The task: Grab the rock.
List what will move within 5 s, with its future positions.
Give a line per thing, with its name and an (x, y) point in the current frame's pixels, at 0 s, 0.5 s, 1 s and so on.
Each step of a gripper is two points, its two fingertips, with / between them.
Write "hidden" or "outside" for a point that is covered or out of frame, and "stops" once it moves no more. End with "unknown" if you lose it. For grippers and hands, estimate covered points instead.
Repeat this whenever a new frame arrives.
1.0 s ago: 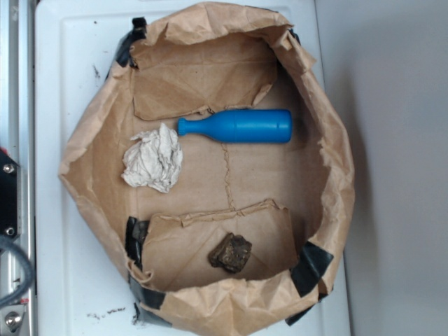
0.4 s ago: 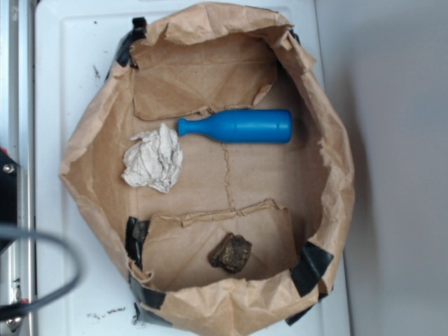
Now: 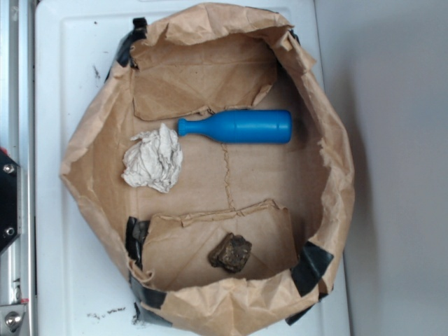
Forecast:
brown paper bag: (209, 169) (209, 169) (209, 169) (209, 169) (209, 169) (209, 169) (209, 169) (205, 173) (199, 178) (210, 191) (212, 192)
dark brown rock: (230, 253) (230, 253) (230, 253) (230, 253) (230, 253) (230, 253) (230, 253) (228, 260) (225, 273) (229, 278) hidden
blue plastic bottle: (237, 126) (237, 126) (237, 126) (237, 126) (237, 126) (237, 126) (237, 126) (236, 127) (234, 129) (241, 142) (241, 142)
crumpled white paper: (153, 159) (153, 159) (153, 159) (153, 159) (153, 159) (153, 159) (153, 159) (150, 160) (145, 163) (151, 175) hidden
white plastic bin lid: (189, 178) (189, 178) (189, 178) (189, 178) (189, 178) (189, 178) (189, 178) (191, 181) (194, 184) (188, 192) (188, 192)
black robot gripper: outside outside outside (110, 236)/(109, 106) (179, 195)/(184, 86) (205, 199)/(219, 99) (208, 222)/(231, 125) (186, 261)/(219, 168) (143, 322)/(187, 234) (209, 285)/(247, 193) (182, 314)/(223, 224)

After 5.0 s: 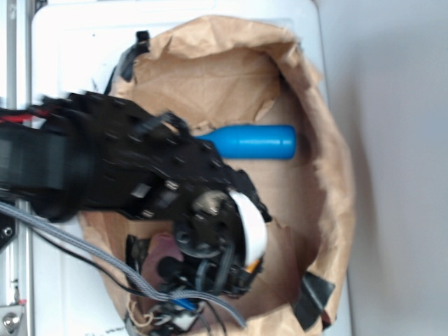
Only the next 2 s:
black robot gripper: (182, 314)/(223, 224) (194, 309)/(233, 217) (216, 306)/(256, 221) (220, 313)/(254, 230) (201, 304)/(223, 211)

